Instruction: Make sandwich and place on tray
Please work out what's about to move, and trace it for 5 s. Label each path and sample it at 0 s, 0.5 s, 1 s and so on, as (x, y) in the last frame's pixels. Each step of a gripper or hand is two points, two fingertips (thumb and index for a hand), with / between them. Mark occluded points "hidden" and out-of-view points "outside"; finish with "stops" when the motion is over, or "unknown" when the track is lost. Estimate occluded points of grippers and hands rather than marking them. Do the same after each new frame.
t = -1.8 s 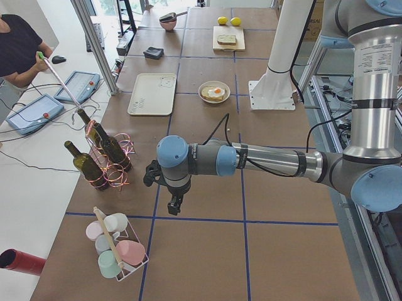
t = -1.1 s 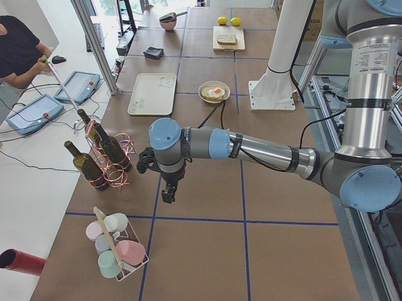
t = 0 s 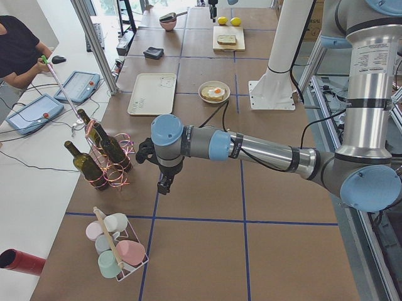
plain bread slice: (227, 40) (227, 40) (227, 40) (227, 40) (227, 40) (227, 40) (227, 40) (226, 40) (224, 42) (221, 45) (217, 69)
hand in image on the left: (44, 60)/(50, 63) (42, 58)/(48, 62) (40, 57)/(46, 61) (40, 55)/(46, 59) (41, 58)/(47, 61) (41, 58)/(47, 62) (41, 58)/(47, 62) (41, 57)/(48, 61) (41, 53)/(48, 57) (41, 48)/(48, 52) (55, 54)/(62, 59)
robot's right gripper: (218, 26)/(216, 23) (225, 36)/(223, 32) (226, 39)/(226, 36) (228, 39)/(229, 36) (229, 40)/(229, 37) (229, 41)/(229, 38) (229, 41)/(230, 39) (230, 40)/(230, 40) (231, 40)/(231, 40) (225, 44)/(225, 44) (218, 67)/(218, 67)

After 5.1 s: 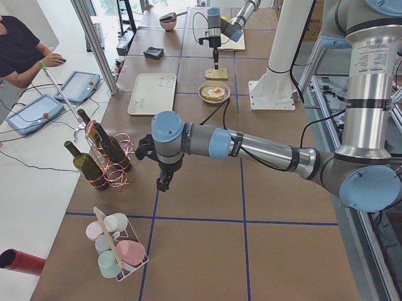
plain bread slice: (216, 74) (215, 82) (214, 90) stops
robot's left gripper: (166, 188)/(177, 168) (166, 187)/(177, 167) (166, 186)/(178, 166) (167, 186)/(178, 166) (167, 186)/(178, 166) (167, 186)/(178, 166) (176, 159)/(184, 140) (197, 123)/(200, 108) (215, 105)/(215, 97) (218, 107)/(218, 100) (215, 105)/(215, 102)
robot's right gripper: (218, 72)/(218, 72) (217, 84)/(217, 84) (216, 87)/(217, 87) (216, 87)/(217, 87) (216, 87)/(216, 86) (215, 86)/(216, 86) (208, 77)/(211, 75) (207, 62)/(209, 59) (206, 53)/(208, 50) stops

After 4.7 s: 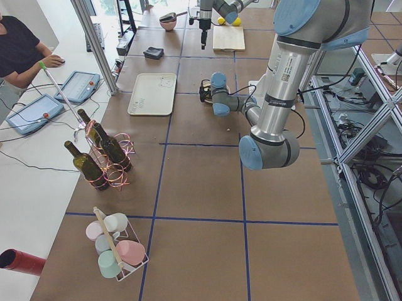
plain bread slice: (214, 90) (214, 90) (210, 88) (199, 84) (185, 81) (165, 83) (157, 84) stops
round cream plate: (214, 92) (214, 92) (211, 91) (200, 86) (186, 83) (166, 85) (158, 86) stops
toast with fried egg: hidden hidden hidden hidden (185, 84) (165, 86) (157, 87) stops
robot's left gripper: (217, 106)/(217, 101) (215, 105)/(215, 102) (214, 104)/(214, 102) (210, 98)/(209, 97) (190, 92)/(189, 91) (170, 92)/(170, 91) (167, 95)/(166, 93) (168, 98)/(164, 91) (178, 100)/(176, 93) (185, 127)/(187, 118) (179, 167)/(185, 157)
robot's right gripper: (206, 52)/(207, 49) (206, 52)/(207, 49) (206, 52)/(208, 49) (206, 52)/(208, 48) (209, 45)/(210, 42) (210, 42)/(212, 39) (210, 42)/(212, 39) (210, 43)/(212, 40) (208, 36)/(210, 33) (210, 23)/(209, 19) (211, 12)/(210, 7)

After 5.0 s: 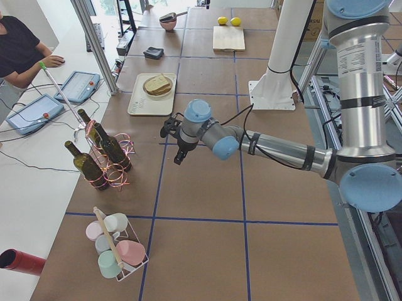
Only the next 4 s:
robot's left gripper: (178, 164)/(184, 154) (186, 191)/(192, 179) (190, 196)/(194, 183) (192, 204)/(199, 182) (194, 206)/(200, 184) (186, 205)/(193, 183) (193, 209)/(199, 187) stops

